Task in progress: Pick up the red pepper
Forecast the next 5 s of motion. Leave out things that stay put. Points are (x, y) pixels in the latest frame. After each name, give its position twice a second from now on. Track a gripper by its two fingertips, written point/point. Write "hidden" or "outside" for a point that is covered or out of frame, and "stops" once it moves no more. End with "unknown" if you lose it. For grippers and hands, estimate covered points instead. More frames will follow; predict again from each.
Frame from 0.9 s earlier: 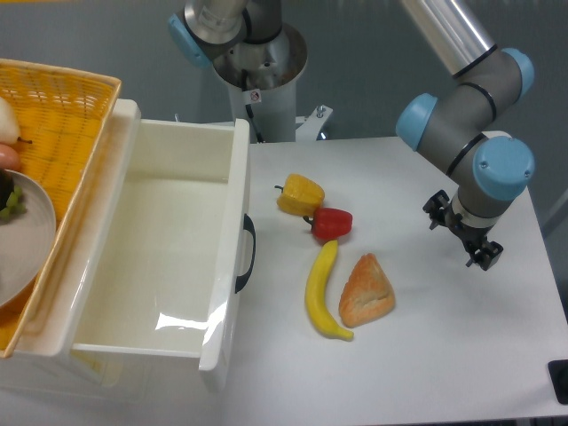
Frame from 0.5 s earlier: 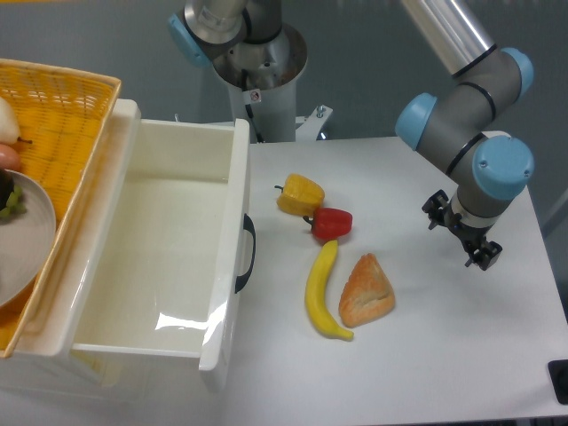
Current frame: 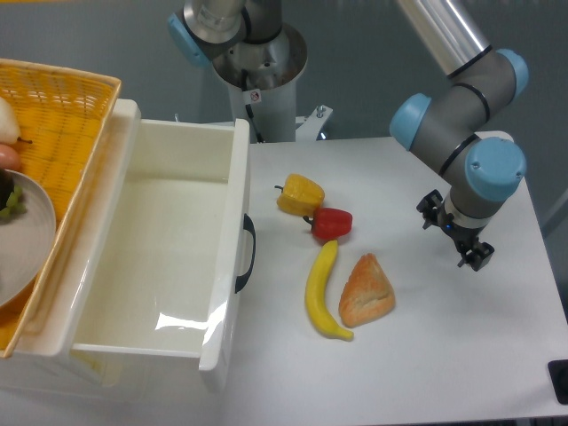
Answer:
red pepper: (331, 225) (331, 225) (331, 225) (331, 225) (331, 225) (331, 225) (331, 225) (331, 225) (331, 224) (336, 224) (364, 228)
gripper: (461, 262)/(429, 228) (427, 253)/(400, 217) (377, 248)/(356, 210) (339, 239)/(325, 201) (336, 238)/(325, 199) (333, 239)/(324, 201) (333, 234)/(325, 197) (332, 236)/(324, 200) (333, 238)/(324, 203) (335, 231)/(331, 211) (359, 232)/(353, 215)

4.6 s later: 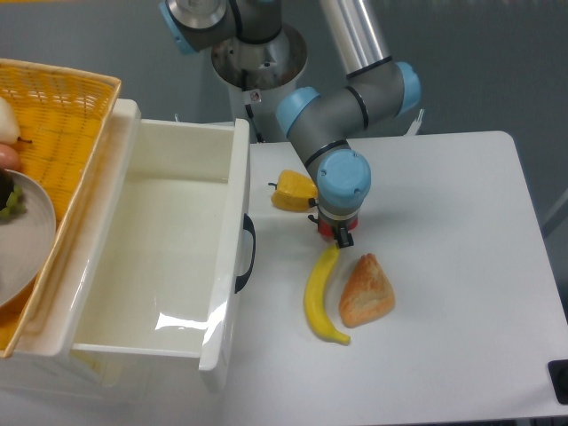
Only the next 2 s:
red pepper: (337, 225) (371, 229) (405, 234) (427, 251) (438, 260)
gripper: (336, 230)/(332, 213) (368, 232)/(362, 216) (414, 243)/(404, 227) (437, 262)/(424, 247) (447, 265)/(434, 251)

